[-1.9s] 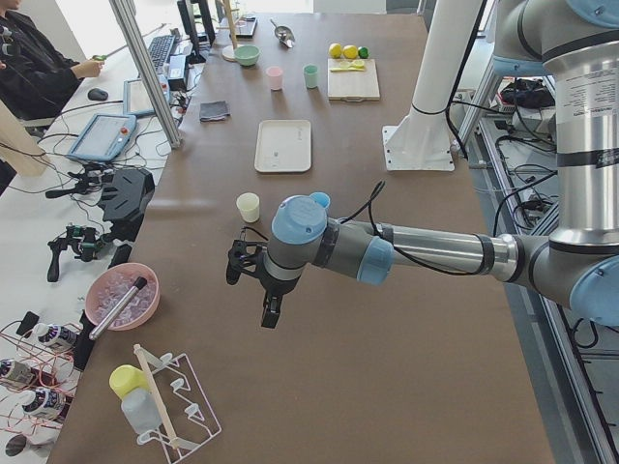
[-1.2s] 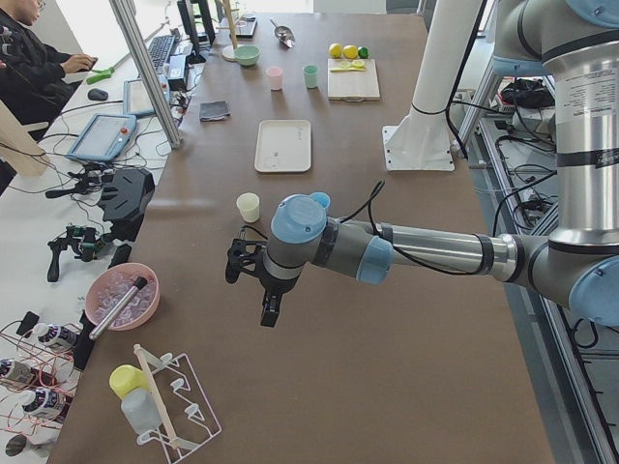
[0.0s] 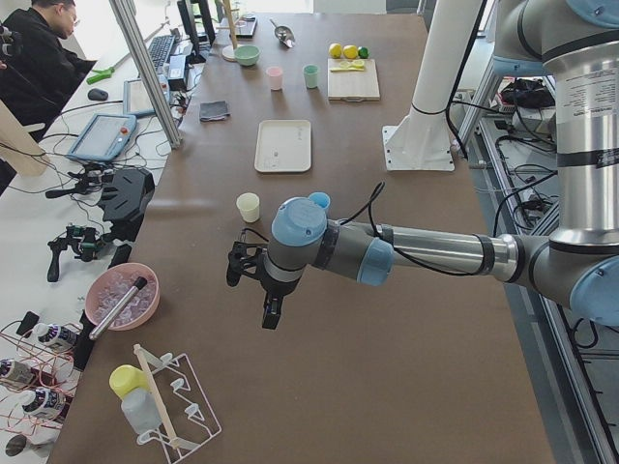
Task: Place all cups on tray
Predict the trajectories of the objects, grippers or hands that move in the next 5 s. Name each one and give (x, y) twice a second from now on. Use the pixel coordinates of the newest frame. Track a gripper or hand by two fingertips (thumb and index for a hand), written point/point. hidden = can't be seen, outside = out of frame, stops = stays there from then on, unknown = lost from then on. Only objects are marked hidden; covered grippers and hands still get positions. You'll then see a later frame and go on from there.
robot's left gripper: (267, 322)/(272, 287) (267, 323)/(273, 288) (268, 324)/(273, 289) (268, 324)/(273, 289) (268, 325)/(273, 290) (258, 303)/(267, 270) (253, 262)/(260, 231) (257, 248)/(262, 220) (286, 222)/(287, 197) (310, 210)/(309, 187) (314, 214)/(313, 192)
robot's right gripper: outside outside outside outside outside outside (314, 5)/outside (304, 21)/(306, 16) (298, 35)/(302, 30) (300, 49)/(304, 43) (303, 54)/(307, 47)

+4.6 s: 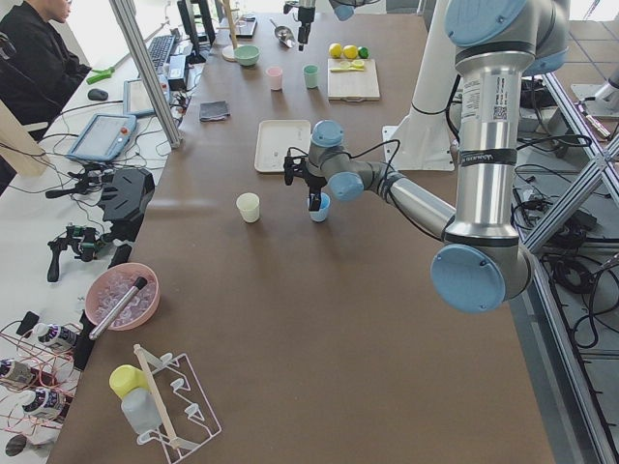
blue cup: (319, 207) (319, 207) (318, 208) (317, 207) (307, 185) (299, 165) (300, 152) (301, 140) (303, 136) (304, 143) (302, 145)
hand on the right: outside outside outside (112, 56)/(119, 58) (118, 58)/(126, 61) (124, 59)/(131, 63) stops
robot's left gripper: (311, 210)/(310, 188) (315, 215)/(314, 193) (319, 221)/(319, 202) (318, 219)/(318, 207) (312, 202)/(312, 202) (300, 168)/(300, 167) (298, 143)/(298, 143) (302, 138)/(302, 138) (306, 143)/(306, 143) (306, 148)/(306, 148) (304, 149)/(304, 149)
robot's right gripper: (301, 51)/(305, 45) (303, 54)/(307, 48) (303, 54)/(307, 48) (303, 54)/(307, 48) (303, 54)/(307, 48) (303, 61)/(307, 53) (308, 67)/(311, 58) (313, 72)/(316, 63) (314, 74)/(316, 65) (315, 75)/(316, 71) (315, 73)/(315, 72)

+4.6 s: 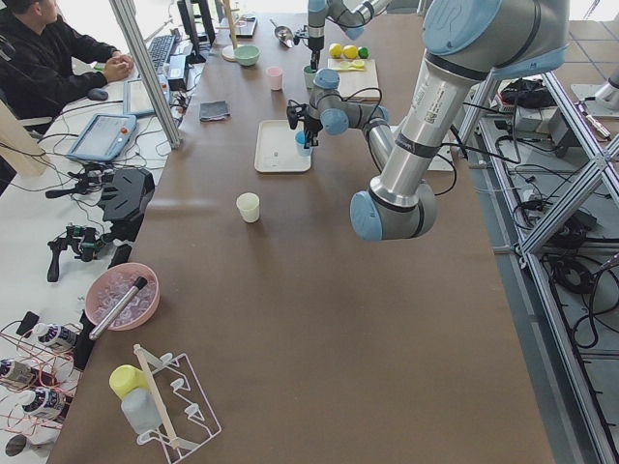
blue cup: (305, 144) (302, 145) (297, 147) (291, 148) (288, 149) (286, 150) hidden hidden hidden (286, 150) (286, 150)
green cup: (310, 76) (310, 73) (309, 70) (304, 70) (299, 72) (296, 82) (297, 102) (298, 119) (299, 121) (298, 123) (293, 123)
robot's left gripper: (306, 148)/(306, 148) (303, 150)/(303, 149) (298, 151)/(298, 150) (291, 152)/(291, 152) (288, 155)/(287, 150) (277, 154)/(276, 135) (260, 175)/(264, 155) (250, 200)/(256, 179) (243, 212)/(249, 191) (241, 215)/(247, 194) (239, 220)/(244, 200)
robot's right gripper: (315, 75)/(316, 72) (315, 72)/(315, 71) (309, 66)/(309, 66) (306, 66)/(306, 66) (299, 69)/(299, 69) (296, 84)/(297, 84) (296, 106)/(296, 106) (301, 116)/(301, 116) (302, 118)/(302, 118) (301, 119)/(301, 118) (294, 117)/(296, 113)

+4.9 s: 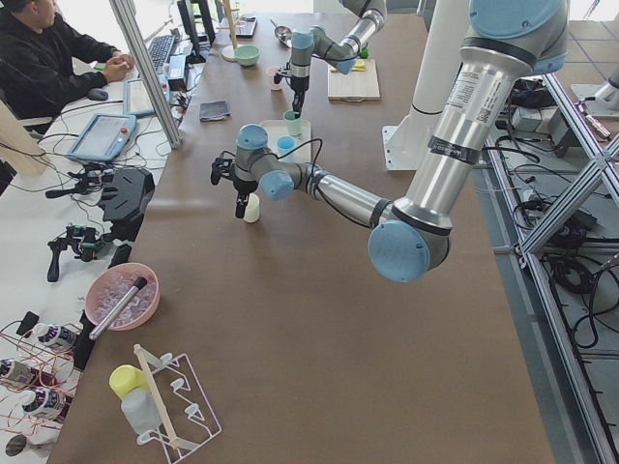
cream cup: (249, 208) (249, 208) (249, 208) (249, 204) (239, 174) (246, 159) (260, 151) (274, 143) (267, 146) stops
robot's left gripper: (240, 218)/(244, 197) (240, 224)/(245, 203) (248, 224)/(252, 206) (248, 213)/(248, 212) (234, 185)/(234, 185) (248, 160)/(248, 159) (268, 155)/(268, 154) (275, 151)/(275, 151) (265, 154)/(264, 154) (262, 155)/(262, 154) (259, 158)/(258, 143)
robot's right gripper: (296, 118)/(298, 115) (288, 113)/(293, 104) (282, 105)/(288, 97) (277, 97)/(283, 89) (273, 85)/(278, 76) (268, 71)/(270, 62) (269, 60)/(270, 51) stops

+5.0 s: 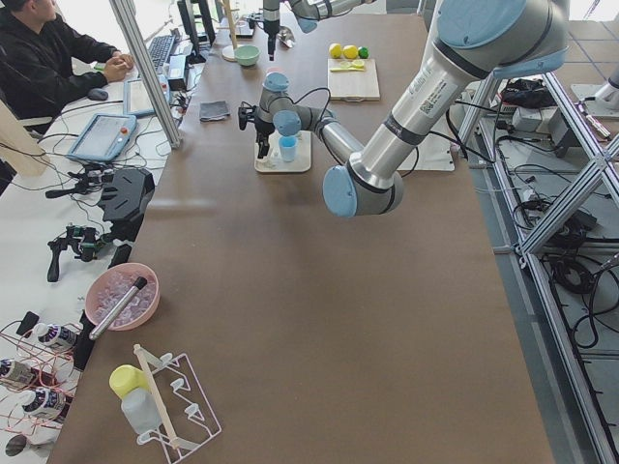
pink cup: (275, 78) (274, 79) (274, 79) (272, 78) (268, 75) (265, 79) (265, 95) (265, 112) (265, 121) stops
robot's left gripper: (259, 158)/(258, 143) (247, 155)/(246, 138) (239, 154)/(240, 136) (236, 153)/(237, 136) (236, 153)/(238, 135) (236, 159)/(238, 141) (225, 179)/(231, 159) (217, 191)/(224, 171) (215, 193)/(223, 173) (212, 194)/(220, 172) (206, 208)/(216, 184)
robot's right gripper: (272, 61)/(274, 51) (273, 65)/(275, 55) (276, 71)/(277, 61) (277, 78)/(278, 72) (271, 70)/(271, 70) (264, 72)/(264, 72) (263, 94)/(263, 94) (265, 112)/(265, 112) (268, 117)/(268, 116) (257, 106)/(260, 99) (257, 61)/(259, 55)

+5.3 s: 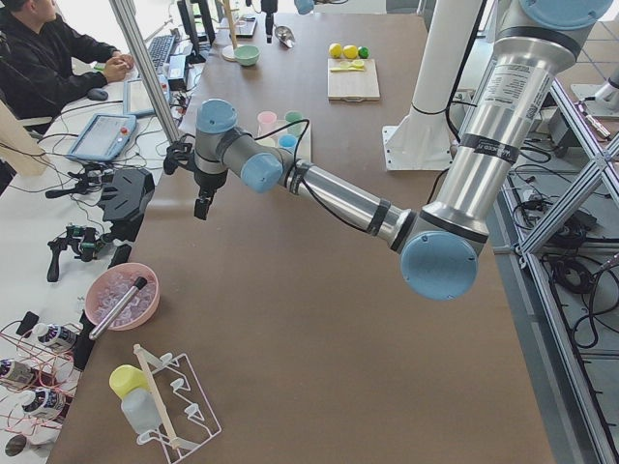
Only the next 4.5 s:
robot's left gripper: (203, 218)/(213, 193) (213, 253)/(221, 226) (235, 303)/(243, 270) (250, 316)/(256, 281) (251, 316)/(257, 281) (249, 314)/(256, 279) (252, 317)/(258, 282) (253, 317)/(258, 282) (253, 318)/(259, 283) (254, 322)/(260, 287)
robot's right gripper: (269, 44)/(270, 37) (288, 28)/(288, 21) (301, 18)/(301, 11) (305, 14)/(305, 7) (308, 10)/(307, 3) (309, 11)/(309, 5) (309, 10)/(309, 4) (311, 5)/outside stops

